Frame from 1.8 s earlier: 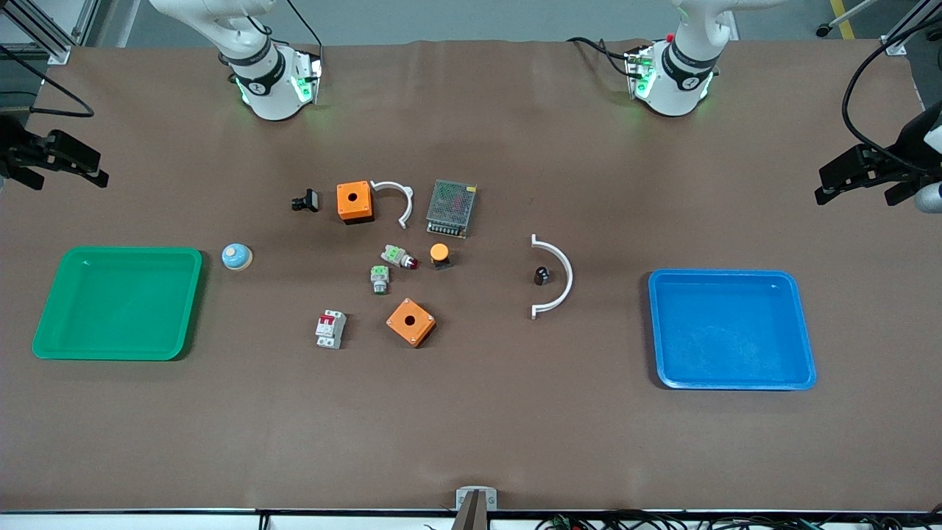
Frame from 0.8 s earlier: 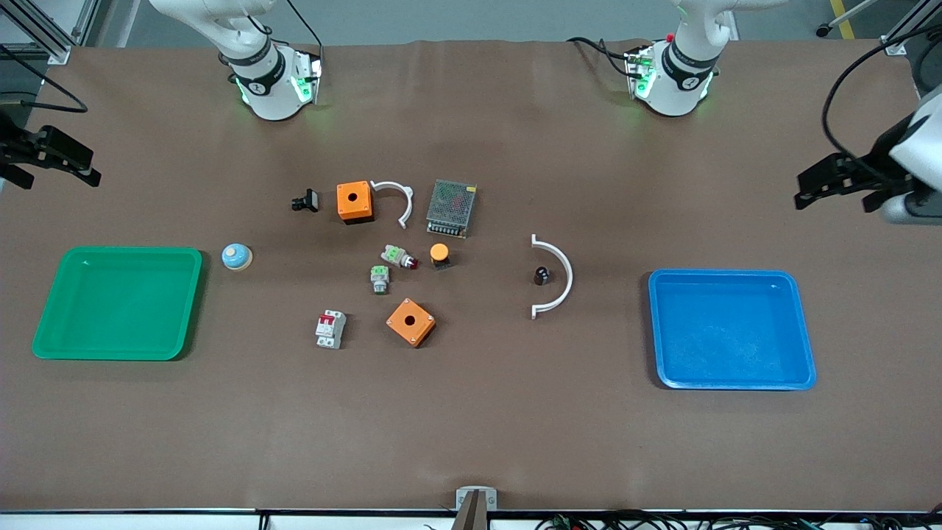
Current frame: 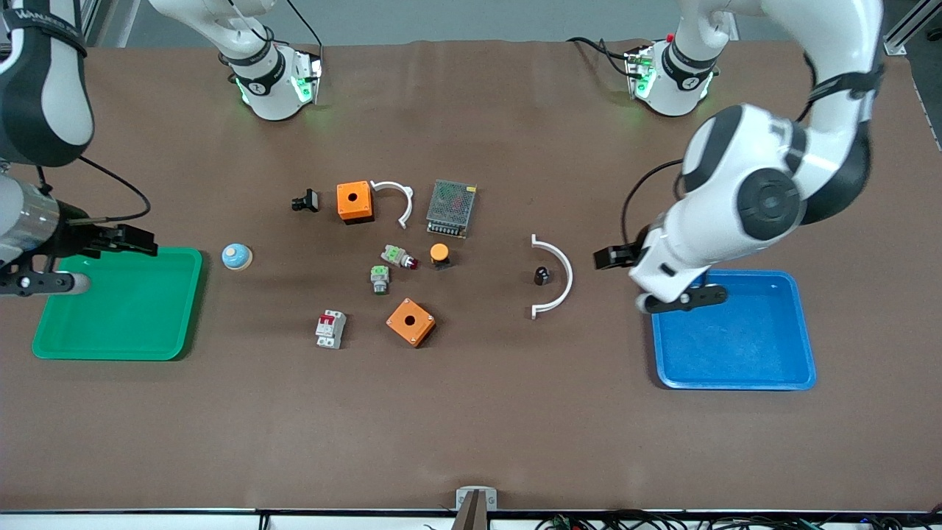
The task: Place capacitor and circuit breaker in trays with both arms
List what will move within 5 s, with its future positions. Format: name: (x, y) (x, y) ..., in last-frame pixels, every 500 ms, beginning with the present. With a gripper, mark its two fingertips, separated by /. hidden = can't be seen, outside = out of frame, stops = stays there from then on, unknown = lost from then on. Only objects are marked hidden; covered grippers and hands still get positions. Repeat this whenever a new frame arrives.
white and red circuit breaker: (331, 328) (331, 328) (331, 328) (331, 328) (331, 329) (314, 335) (235, 341) (146, 324) (127, 305) (127, 298) (127, 297)
robot's left gripper: (601, 265)/(648, 258) (540, 274)/(583, 264) (523, 273)/(562, 265) (520, 272)/(557, 265) (521, 272)/(557, 266) (526, 275)/(551, 271) (532, 278)/(545, 276) (566, 288)/(581, 284) (647, 304)/(663, 300) (710, 315)/(725, 312) (727, 329)/(742, 326)
robot's right gripper: (102, 253)/(154, 251) (246, 280)/(291, 285) (303, 305)/(343, 311) (306, 320)/(345, 325) (312, 327)/(345, 332) (318, 333)/(334, 336) (228, 344)/(245, 347) (121, 328)/(138, 328) (117, 304)/(134, 305) (118, 299)/(134, 300) (98, 300)/(132, 302)

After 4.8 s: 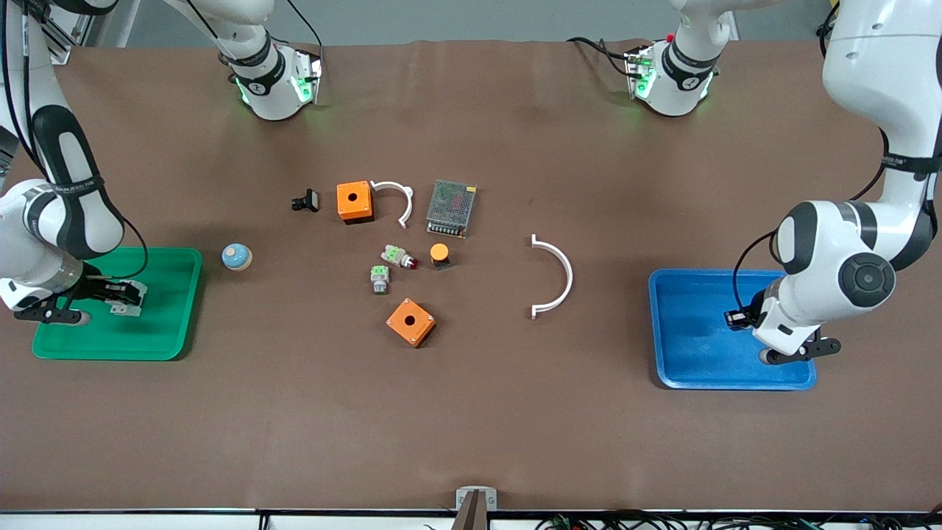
robot's left gripper: (731, 322)/(746, 319) (719, 334)/(734, 331) (716, 335)/(730, 332) (717, 340)/(741, 335) (747, 307)/(793, 298) (777, 244)/(829, 237) (806, 203)/(864, 197) (823, 196)/(885, 191) (824, 196)/(886, 191) (819, 196)/(879, 192) (813, 196)/(873, 193)
robot's right gripper: (111, 299)/(135, 301) (63, 298)/(106, 298) (102, 293)/(150, 295) (112, 274)/(163, 276) (88, 265)/(140, 265) (54, 263)/(108, 264) (62, 261)/(117, 261) (50, 224)/(106, 222) (40, 189)/(98, 187) (34, 188)/(93, 186) (31, 188)/(91, 186)

